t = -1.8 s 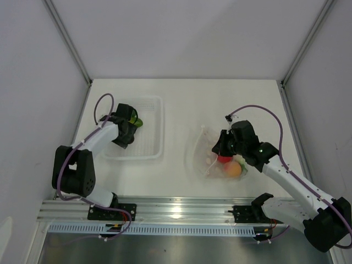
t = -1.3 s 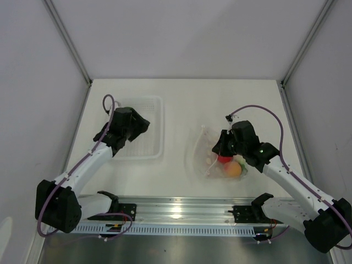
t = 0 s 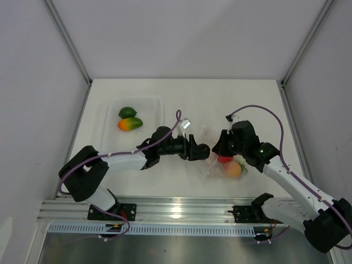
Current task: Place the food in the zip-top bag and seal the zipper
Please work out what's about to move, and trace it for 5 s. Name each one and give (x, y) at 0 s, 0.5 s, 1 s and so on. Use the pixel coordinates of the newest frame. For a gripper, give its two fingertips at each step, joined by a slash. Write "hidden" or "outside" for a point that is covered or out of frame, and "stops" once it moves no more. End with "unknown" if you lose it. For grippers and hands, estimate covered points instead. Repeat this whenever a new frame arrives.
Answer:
dark purple fruit: (202, 151) (212, 163) (217, 163) stops
robot's left gripper: (201, 153)/(208, 156) (199, 155)/(209, 157) (197, 151)/(208, 154) (181, 137)/(195, 139) (146, 119)/(161, 108) (129, 131)/(138, 115) (129, 135)/(135, 119) (128, 134)/(133, 118) (127, 136)/(131, 120) (128, 136)/(131, 123) (128, 137)/(131, 127)

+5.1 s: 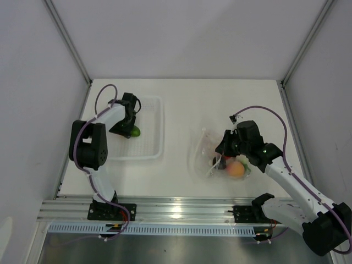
orange-green mango: (128, 130) (133, 122) (164, 117) (190, 131) (200, 145) (203, 148) (205, 154) stops
red tomato: (227, 155) (227, 155) (226, 155) (223, 154) (219, 152) (219, 152) (220, 153) stops
robot's left gripper: (127, 137)/(130, 127) (126, 129)/(131, 118) (166, 116)/(172, 114) (195, 137)/(199, 140) (202, 145)/(205, 148) (204, 149)/(208, 151) (205, 155)/(212, 155) (202, 157)/(211, 157) (197, 152)/(211, 154) (176, 134)/(192, 135) (136, 110)/(153, 102)

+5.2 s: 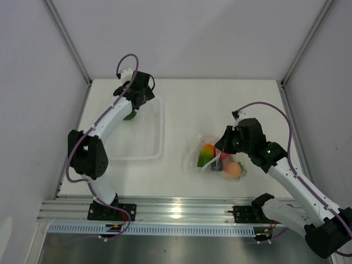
green lime: (127, 113) (127, 113) (127, 113) (127, 114) (126, 117) (127, 120) (130, 122) (150, 123) (182, 133) (202, 150) (210, 160)
robot's left gripper: (130, 106)/(146, 97) (119, 118)/(133, 108) (123, 119)/(135, 108) (122, 120)/(133, 108) (122, 124)/(131, 113) (123, 128)/(132, 118) (126, 132)/(135, 121) (138, 127)/(151, 119) (178, 136)/(192, 137) (198, 149)/(208, 156) (207, 158)/(216, 166)

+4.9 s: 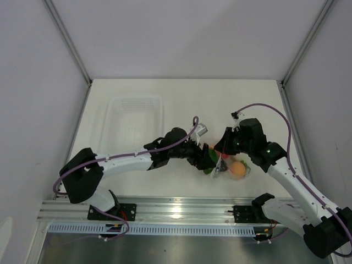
clear zip-top bag: (221, 159) (221, 158) (221, 158) (220, 158) (220, 159) (220, 159) (219, 158) (215, 155) (212, 153) (210, 152) (207, 153)
green lime: (210, 160) (210, 163) (209, 165) (208, 164) (208, 167) (208, 167) (209, 165) (212, 162) (217, 158) (215, 157) (213, 159)
red tomato: (223, 152) (222, 151) (221, 151) (221, 151) (220, 152) (220, 152) (218, 151) (211, 148) (207, 147) (204, 147) (204, 149)
orange peach: (237, 169) (236, 169) (236, 168) (235, 169) (235, 169) (235, 170) (232, 171) (224, 173) (217, 175) (209, 176) (204, 176)
white vegetable with green leaves: (243, 165) (242, 165) (242, 165) (241, 166) (241, 166) (241, 166) (237, 167) (226, 168) (213, 171) (203, 171) (198, 169)
robot's left gripper: (207, 157)/(216, 165) (209, 156)/(219, 164) (207, 154)/(219, 162) (197, 150)/(210, 158) (183, 149)/(197, 155) (188, 163)/(195, 166) (196, 162)/(196, 162) (203, 148)/(203, 148) (203, 151)/(203, 151) (205, 141)/(205, 141) (210, 141)/(210, 141)
robot's right gripper: (215, 147)/(215, 147) (215, 147)/(215, 147) (216, 147)/(216, 147) (216, 146)/(216, 146) (216, 146)/(216, 146) (217, 146)/(217, 146) (218, 145)/(218, 145) (223, 142)/(223, 142) (224, 146)/(224, 146) (222, 143)/(222, 143) (217, 147)/(217, 147)

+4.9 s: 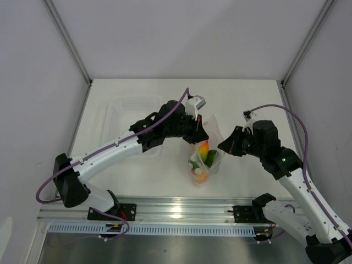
clear zip-top bag: (206, 151) (209, 157) (210, 157) (210, 158) (212, 159) (207, 159) (195, 157) (189, 176) (179, 187) (175, 195) (174, 196)
orange-green mango: (203, 152) (203, 160) (205, 159) (205, 158) (207, 158) (203, 160) (192, 164) (185, 179) (175, 189) (170, 196) (169, 198)
green lime: (211, 158) (218, 161) (218, 160) (218, 159) (218, 158) (213, 158) (204, 160) (202, 181) (194, 192) (190, 200) (188, 202)
red tomato: (202, 146) (208, 154) hidden hidden hidden hidden (197, 151) (198, 164) (189, 173) (186, 180) (185, 181)
orange peach: (200, 175) (212, 179) (214, 178) (216, 178) (219, 176) (212, 177) (193, 182) (185, 199) (174, 210) (168, 219) (166, 220)
white vegetable with green leaves: (196, 168) (201, 173) (203, 172) (204, 171) (208, 171) (202, 172) (188, 174) (194, 196) (186, 205) (181, 213) (179, 215)
robot's left gripper: (208, 137)/(208, 137) (206, 144)/(217, 151) (208, 149)/(219, 157) (208, 151)/(220, 159) (212, 155)/(212, 155) (208, 153)/(208, 153) (198, 150)/(198, 150) (186, 165)/(186, 165) (176, 178)/(176, 178) (173, 183)/(173, 183) (172, 184)/(172, 184)
robot's right gripper: (218, 146)/(218, 146) (216, 147)/(216, 147) (215, 144)/(215, 144) (215, 144)/(215, 144) (215, 143)/(216, 143) (218, 135)/(227, 141) (219, 137)/(228, 138) (213, 142)/(218, 139) (206, 160)/(206, 152) (201, 163)/(198, 151) (198, 165)/(192, 153)

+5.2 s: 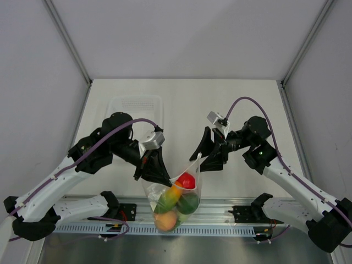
clear zip-top bag: (174, 196) (176, 192) (185, 178) (187, 174) (184, 173) (183, 174) (183, 180) (185, 180) (185, 182) stops
orange-green mango: (169, 198) (171, 193) (175, 174) (178, 168) (177, 168) (175, 170) (174, 175) (176, 175) (177, 177) stops
green lime: (188, 203) (189, 200) (187, 186) (187, 183) (185, 181) (183, 182) (181, 189) (182, 189) (183, 191) stops
red tomato: (185, 182) (190, 179) (197, 172) (200, 170) (199, 168) (199, 170) (199, 178) (200, 178) (202, 179) (202, 181) (203, 183)
orange peach: (166, 220) (167, 209) hidden hidden hidden hidden hidden hidden hidden hidden hidden
white vegetable with green leaves: (179, 215) (179, 209) (200, 188) (208, 181) (206, 180) (203, 182) (202, 190) (204, 191) (205, 193) (205, 195) (205, 197)
robot's left gripper: (172, 184)/(172, 184) (172, 184)/(172, 184) (176, 156)/(178, 172) (187, 152)/(189, 173) (187, 158)/(188, 163) (188, 163)/(188, 163) (190, 168)/(190, 168) (190, 169)/(190, 169) (191, 162)/(191, 170) (194, 157)/(194, 162) (197, 158)/(196, 164)
robot's right gripper: (195, 169)/(190, 160) (193, 168)/(193, 168) (190, 160)/(190, 160) (191, 159)/(191, 159) (192, 157)/(192, 157) (196, 160)/(197, 156) (196, 164)/(196, 161) (193, 164)/(193, 163) (191, 164)/(191, 164) (192, 169)/(192, 169) (191, 170)/(191, 170)

